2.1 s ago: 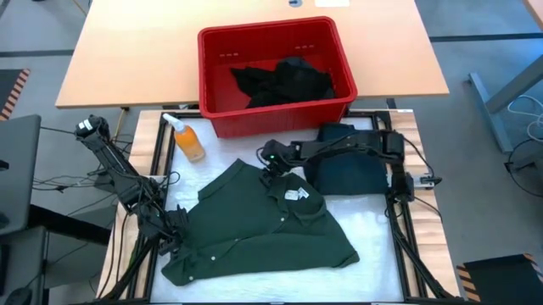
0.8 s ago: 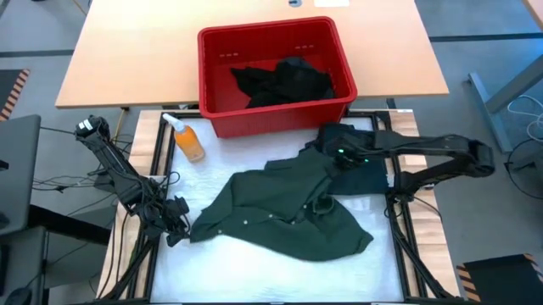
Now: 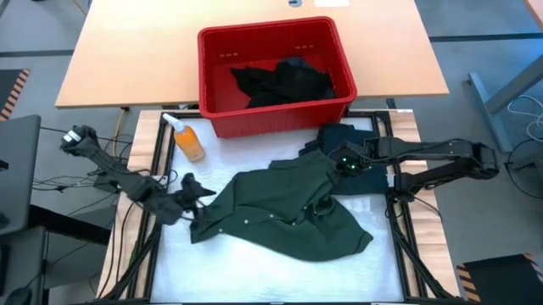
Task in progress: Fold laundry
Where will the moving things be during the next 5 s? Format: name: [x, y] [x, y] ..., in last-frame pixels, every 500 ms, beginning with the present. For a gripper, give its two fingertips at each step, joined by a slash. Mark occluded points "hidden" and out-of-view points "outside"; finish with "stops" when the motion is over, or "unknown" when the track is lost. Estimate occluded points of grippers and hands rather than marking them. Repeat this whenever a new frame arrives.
left gripper: [211, 217]/[216, 193] [227, 230]/[229, 209] [231, 229]/[232, 224] [219, 217]/[220, 212] [207, 204]/[208, 201] [202, 203]/[203, 200] [202, 203]/[203, 199] [201, 209]/[207, 198] [198, 214]/[209, 197] [199, 220]/[213, 204] [202, 226]/[215, 211]

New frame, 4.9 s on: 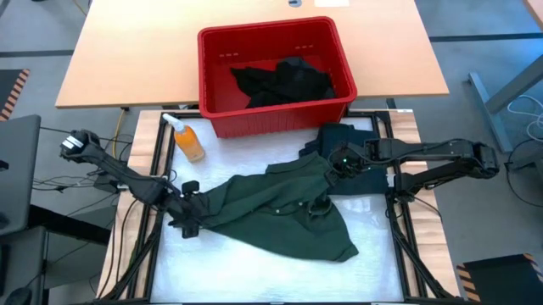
dark green button-up shirt: [276, 208] [276, 208] [276, 208] [276, 208] [275, 209] [277, 205] [284, 196] [291, 186] [296, 184] [300, 194] [295, 186]
left gripper: [202, 226]/[216, 211] [204, 224]/[214, 212] [207, 222]/[213, 214] [210, 219]/[212, 215] [198, 195]/[199, 191] [195, 177]/[195, 173] [203, 168]/[203, 164] [211, 159]/[211, 155] [220, 161]/[220, 157] [230, 179]/[231, 175] [225, 167]/[226, 163]
right gripper: [329, 176]/[327, 173] [329, 177]/[327, 173] [329, 177]/[327, 174] [329, 178]/[327, 175] [333, 191]/[331, 187] [338, 196]/[337, 193] [344, 190]/[343, 187] [350, 185]/[349, 181] [351, 187]/[350, 183] [346, 200]/[345, 196] [347, 191]/[346, 188]

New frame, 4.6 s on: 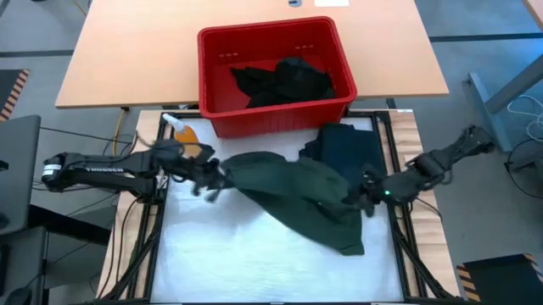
dark green button-up shirt: [301, 196] [294, 184] [286, 172] [282, 178] [283, 196] [285, 160] [287, 168] [283, 196] [281, 215] [283, 219] [285, 226]
left gripper: [232, 182]/[233, 179] [223, 163]/[224, 160] [214, 144]/[215, 140] [199, 131]/[200, 128] [184, 127]/[185, 124] [198, 120]/[199, 117] [216, 165]/[217, 162] [202, 197]/[204, 194] [195, 216]/[200, 208] [198, 222]/[212, 206] [202, 235]/[216, 221]
right gripper: [345, 202]/[344, 199] [348, 188]/[346, 185] [350, 174]/[349, 171] [365, 170]/[364, 166] [389, 174]/[387, 170] [374, 158]/[373, 154] [334, 200]/[333, 197] [346, 230]/[346, 226] [352, 250]/[353, 246] [350, 254]/[351, 250] [353, 257]/[354, 253]

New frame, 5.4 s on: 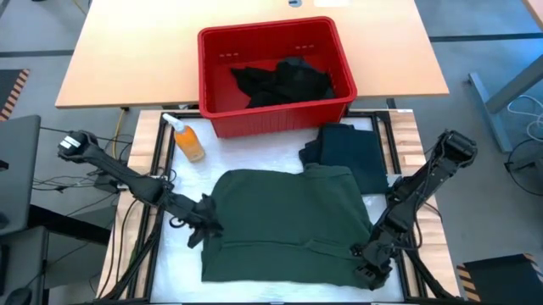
dark green button-up shirt: [287, 228] [286, 229] [284, 230] [276, 230] [274, 231] [274, 231] [274, 231] [274, 231] [274, 230] [273, 230] [272, 246]
left gripper: [217, 237]/[223, 229] [216, 251]/[221, 246] [213, 262]/[217, 258] [202, 257]/[210, 253] [220, 221]/[231, 208] [231, 189]/[238, 171] [223, 181]/[225, 167] [221, 178]/[222, 168] [218, 174]/[219, 167] [216, 169]/[216, 166] [208, 202]/[210, 199]
right gripper: [351, 252]/[352, 248] [353, 253]/[353, 249] [353, 252]/[353, 246] [350, 247]/[346, 229] [336, 210]/[333, 198] [327, 182]/[325, 172] [328, 176]/[324, 164] [327, 174]/[323, 165] [326, 176]/[324, 170] [326, 179]/[324, 175] [334, 219]/[332, 216]

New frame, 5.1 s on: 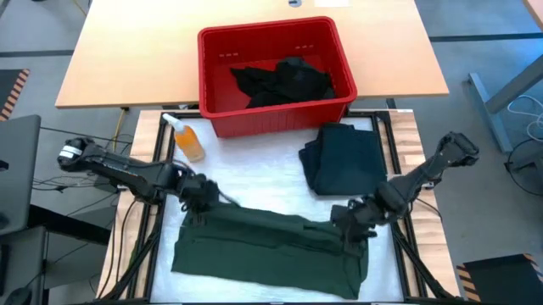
left gripper: [207, 208]/[209, 205] [207, 222]/[209, 218] [206, 235]/[209, 232] [202, 246]/[209, 239] [199, 248]/[214, 229] [201, 240]/[208, 230] [204, 236]/[208, 231] [208, 238]/[215, 228] [213, 239]/[221, 226] stops
right gripper: [335, 227]/[333, 224] [336, 234]/[333, 230] [336, 241]/[333, 236] [340, 249]/[335, 238] [344, 251]/[338, 233] [339, 230]/[336, 224] [335, 211]/[332, 207] [344, 237]/[339, 226] [350, 262]/[343, 245] [347, 263]/[342, 249] [345, 254]/[342, 245]

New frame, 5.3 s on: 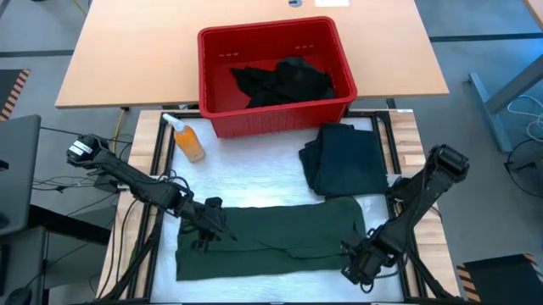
left gripper: [217, 239]/[226, 225] [241, 240]/[248, 229] [277, 252]/[286, 241] [289, 259]/[297, 247] [286, 257]/[288, 253] [283, 240]/[285, 236] [279, 223]/[281, 219] [276, 211]/[278, 207] [271, 220]/[277, 211] [269, 223]/[276, 213] [268, 224]/[275, 214]
right gripper: [344, 249]/[342, 243] [346, 235]/[344, 230] [344, 233]/[343, 228] [344, 234]/[343, 229] [344, 233]/[343, 228] [344, 229]/[342, 224] [343, 225]/[342, 220] [343, 223]/[341, 216] [343, 228]/[340, 213] [337, 233]/[337, 214] [330, 239]/[332, 215]

